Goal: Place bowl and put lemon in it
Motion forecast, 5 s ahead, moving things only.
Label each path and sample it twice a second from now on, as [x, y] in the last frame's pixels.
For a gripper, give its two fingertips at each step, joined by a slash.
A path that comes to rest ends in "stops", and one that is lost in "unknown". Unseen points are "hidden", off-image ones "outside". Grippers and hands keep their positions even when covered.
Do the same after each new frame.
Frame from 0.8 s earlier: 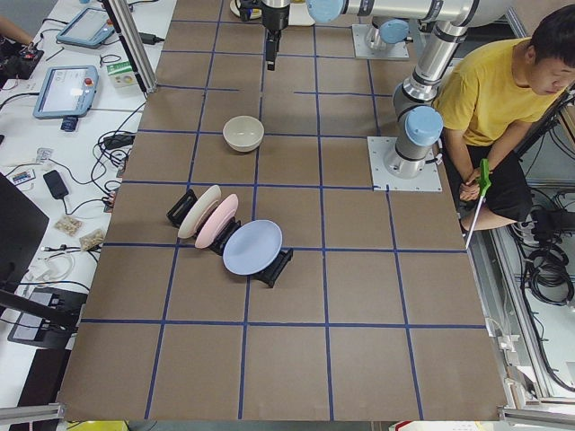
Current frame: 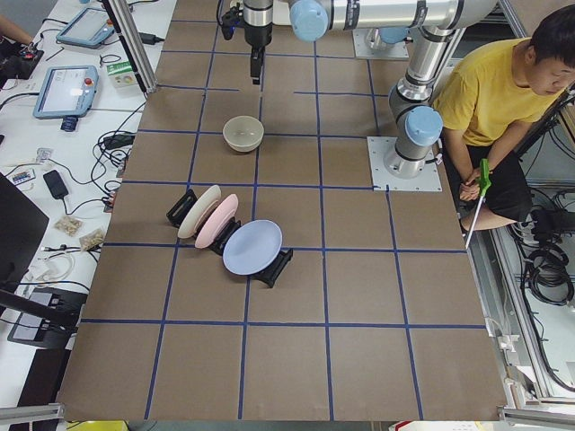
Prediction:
cream bowl: [243, 134] [243, 134] [243, 134] [243, 134] [243, 134] [246, 111] [252, 86] [256, 82] stops
right gripper: [256, 84]/[256, 78] [242, 122]/[243, 115] [230, 157]/[231, 148] [235, 161]/[236, 150] [237, 155]/[238, 148] [242, 129]/[243, 124] [252, 102]/[252, 98] [255, 98]/[255, 93] [256, 97]/[256, 91] [258, 92]/[258, 86] [260, 88]/[260, 82]

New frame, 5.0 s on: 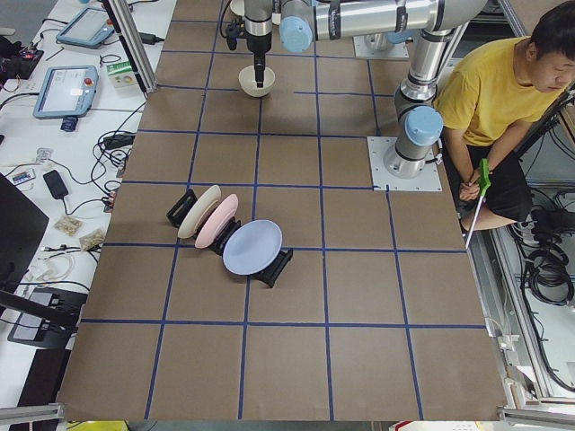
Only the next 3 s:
yellow lemon: hidden [254, 65] [255, 69] [256, 75] [257, 81] stops
right gripper: [260, 88]/[260, 82] [266, 75]/[266, 70] [269, 71]/[269, 65] [272, 70]/[272, 65] stops
left gripper: outside [253, 70]/[255, 60] [254, 74]/[256, 64] [255, 80]/[257, 70] [256, 87]/[258, 76] [253, 76]/[256, 65] [251, 65]/[253, 53]

